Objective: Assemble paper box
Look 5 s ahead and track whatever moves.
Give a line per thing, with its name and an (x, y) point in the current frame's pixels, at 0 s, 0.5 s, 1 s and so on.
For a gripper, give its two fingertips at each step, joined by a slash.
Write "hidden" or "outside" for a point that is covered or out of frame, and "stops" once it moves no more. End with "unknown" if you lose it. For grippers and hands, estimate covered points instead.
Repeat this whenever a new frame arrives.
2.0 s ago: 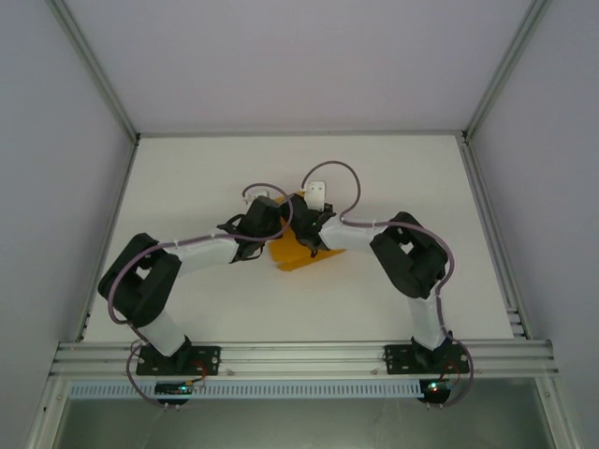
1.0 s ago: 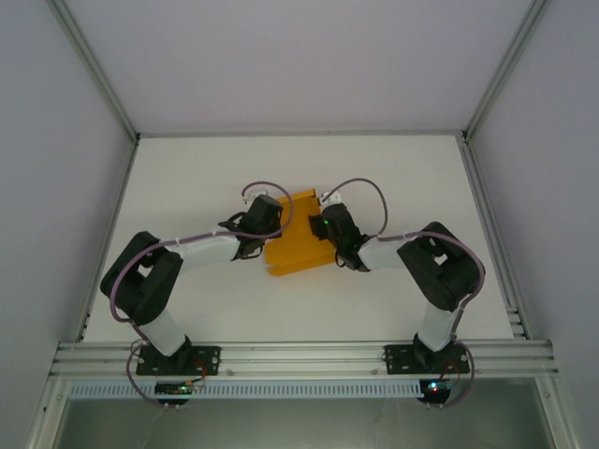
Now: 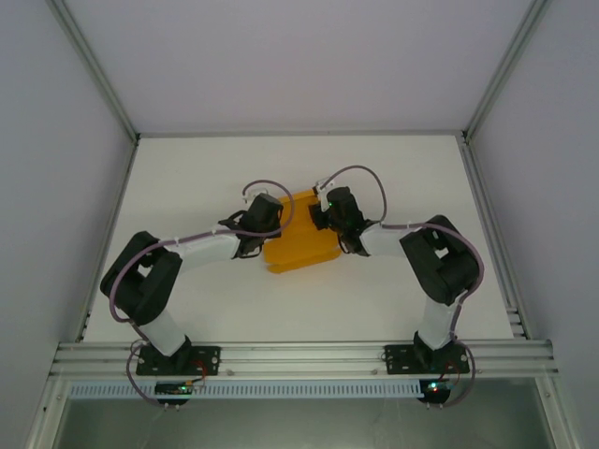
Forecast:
orange paper box: (299, 233) (300, 232) (304, 233) (299, 234) (295, 235) (290, 236) (290, 242) (293, 242) (298, 237) stops
robot's left gripper: (268, 216)/(269, 216) (271, 217)/(272, 217) (275, 215)/(276, 214) (274, 215)/(275, 215) (272, 215)/(273, 215) (265, 209)/(266, 209) (266, 218)/(267, 218) (266, 221)/(267, 221) (271, 219)/(273, 219) (269, 219)/(287, 220) (268, 216)/(282, 216)
robot's right gripper: (315, 203)/(319, 201) (321, 200)/(323, 200) (326, 201)/(327, 201) (321, 203)/(330, 202) (301, 209)/(332, 198) (332, 200)/(363, 194) (316, 233)/(328, 228) (311, 225)/(318, 222) (321, 214)/(321, 214) (327, 212)/(328, 212) (325, 212)/(326, 212)

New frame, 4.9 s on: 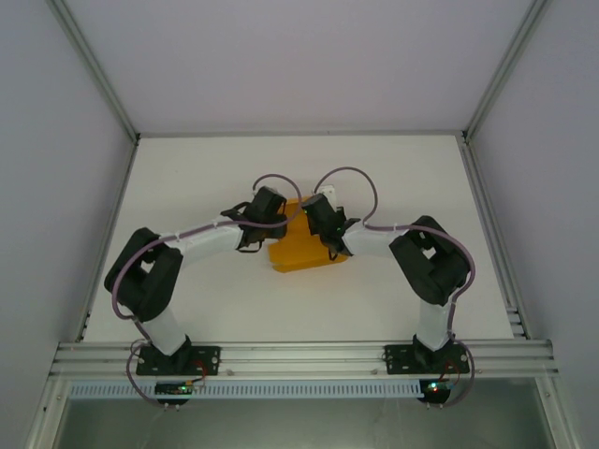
orange paper box: (303, 236) (300, 234) (294, 237) (292, 232) (298, 238) (305, 230) (306, 225) (326, 242) (317, 254) (310, 251) (312, 251)
robot's left gripper: (267, 218)/(282, 219) (272, 214)/(273, 213) (263, 216)/(265, 216) (257, 213)/(267, 211) (254, 215)/(278, 214) (231, 206)/(262, 201) (215, 214)/(246, 206) (209, 216)/(240, 208) (186, 227)/(217, 215) (186, 230)/(217, 218) (197, 227)/(227, 218)
robot's right gripper: (325, 212)/(326, 212) (323, 211)/(324, 211) (319, 213)/(320, 213) (319, 213)/(320, 213) (321, 212)/(321, 212) (322, 205)/(322, 205) (327, 197)/(328, 197) (316, 213)/(316, 212) (295, 247)/(294, 246) (287, 253)/(277, 241) (292, 252)/(277, 221)

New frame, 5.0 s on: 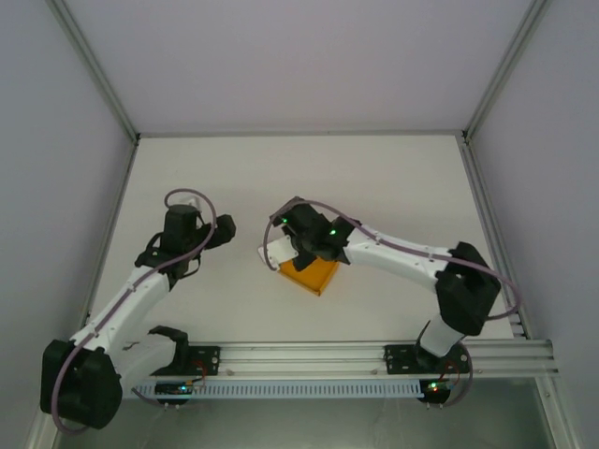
orange paper box: (312, 251) (312, 251) (312, 251) (309, 251) (304, 251) (301, 247) (298, 240) (296, 228) (293, 215) (294, 211) (292, 218)
robot's left gripper: (197, 227)/(227, 218) (223, 209)/(253, 209) (225, 211)/(255, 213) (227, 212)/(257, 215) (245, 212)/(269, 224) (257, 212)/(271, 224) (266, 224)/(269, 227) (260, 203)/(260, 203) (266, 197)/(267, 197) stops
robot's right gripper: (292, 252)/(276, 222) (333, 221)/(363, 200) (345, 257)/(360, 247) (347, 253)/(350, 250) (338, 232)/(338, 231) (333, 224)/(333, 224) (333, 222)/(333, 222) (320, 208)/(321, 207) (314, 198)/(314, 198) (310, 193)/(310, 193) (311, 198)/(311, 198)

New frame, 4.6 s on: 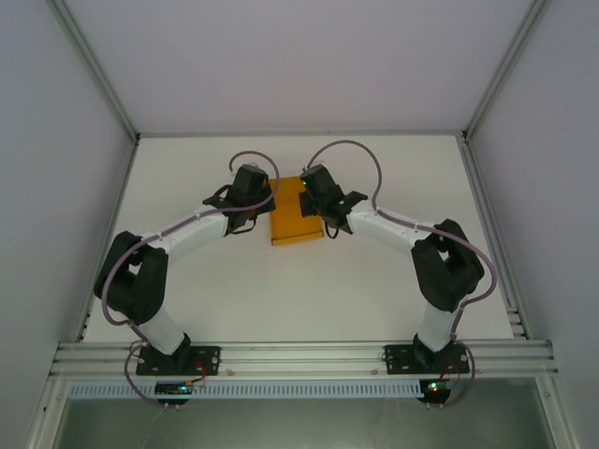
orange paper box: (294, 210) (291, 220) (289, 229) (285, 237) (280, 241) (278, 248) (280, 250) (281, 249) (280, 245) (280, 240) (290, 231)
robot's left gripper: (268, 193)/(268, 193) (269, 199)/(269, 199) (268, 212)/(275, 211) (256, 222)/(271, 220) (225, 220)/(251, 207) (247, 235)/(264, 225) (249, 243)/(261, 236) (254, 234)/(258, 232) (257, 228)/(257, 227) (257, 226)/(257, 226) (251, 224)/(273, 221)
robot's right gripper: (311, 194)/(311, 194) (312, 202)/(312, 202) (315, 217)/(315, 217) (311, 224)/(311, 224) (307, 228)/(307, 228) (303, 234)/(305, 233) (308, 258)/(328, 248) (329, 254)/(358, 245) (305, 236)/(330, 236) (289, 231)/(299, 236) (300, 223)/(307, 226)

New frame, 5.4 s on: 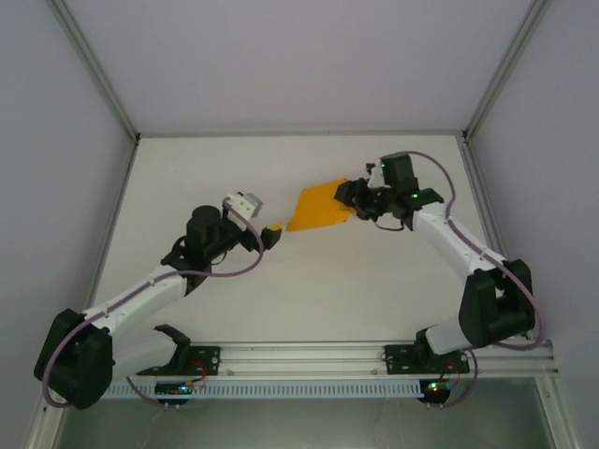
orange paper box: (321, 205) (342, 209) (341, 209) (338, 207) (332, 213) (320, 229) (307, 245) (302, 251) stops
robot's left gripper: (253, 197)/(280, 219) (294, 200)/(310, 234) (306, 201)/(320, 235) (309, 198)/(319, 219) (309, 207)/(314, 220) (302, 226)/(304, 240) (285, 243)/(286, 256) stops
robot's right gripper: (334, 197)/(343, 204) (356, 197)/(363, 207) (354, 196)/(360, 208) (347, 196)/(354, 210) (350, 190)/(361, 213) (369, 165)/(402, 173) (358, 196)/(388, 182) (337, 230)/(350, 217) (333, 239)/(339, 231) (331, 237)/(331, 237) (329, 238)/(329, 238)

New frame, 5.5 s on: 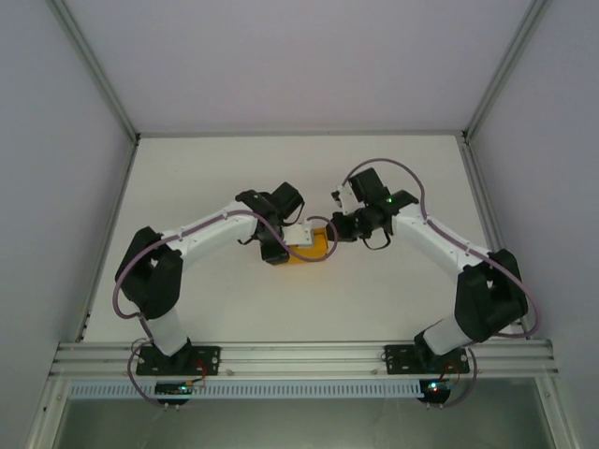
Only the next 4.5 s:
orange paper box: (301, 246) (301, 247) (297, 251) (297, 252) (295, 249) (293, 248) (292, 248) (292, 247) (289, 248) (285, 249)
robot's left gripper: (283, 241)/(284, 254) (282, 241)/(284, 254) (289, 226)/(295, 250) (266, 210)/(284, 241) (247, 228)/(268, 241) (256, 236)/(267, 243) (260, 231)/(267, 235) (264, 233)/(264, 233) stops

